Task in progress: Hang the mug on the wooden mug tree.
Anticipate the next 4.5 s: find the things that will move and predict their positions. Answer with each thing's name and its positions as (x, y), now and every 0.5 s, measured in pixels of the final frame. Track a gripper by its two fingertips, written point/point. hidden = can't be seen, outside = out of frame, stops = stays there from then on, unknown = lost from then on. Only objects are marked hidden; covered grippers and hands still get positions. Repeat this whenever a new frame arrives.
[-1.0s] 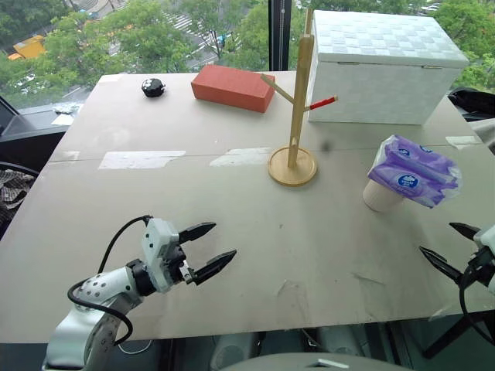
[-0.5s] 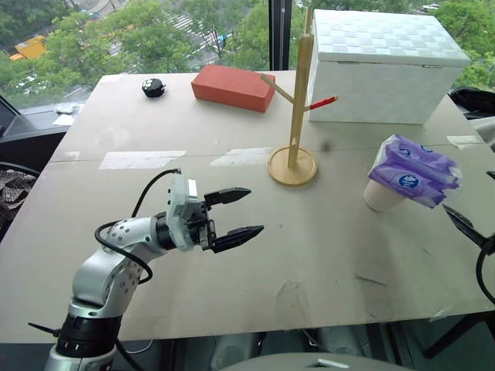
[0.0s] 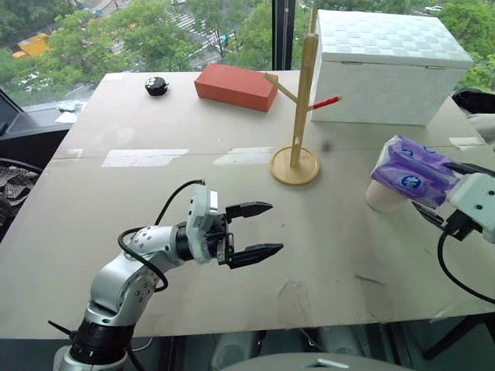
purple tissue pack: (415, 171) (417, 159) (431, 171) (445, 184) (450, 189) (447, 188) (445, 187) (439, 185) stops
pale pink mug: (391, 185) (391, 185) (391, 185) (391, 185) (393, 185) (382, 184) (374, 178) (363, 142) (337, 111) (304, 136)
left gripper: (273, 206)/(284, 245) (273, 206)/(287, 245) (280, 208)/(293, 250) (287, 210)/(299, 254) (289, 209)/(302, 254) (270, 211)/(286, 252) (261, 209)/(279, 249) (243, 191)/(268, 225) (207, 202)/(235, 231) (187, 199)/(222, 226)
right gripper: (444, 164)/(411, 202) (429, 169)/(420, 180) (449, 171)/(432, 185) (468, 172)/(444, 190) (444, 168)/(421, 185) (404, 165)/(394, 181) (392, 173)/(388, 180) (384, 138)/(381, 144) (353, 99)/(351, 104) (312, 109)/(310, 117)

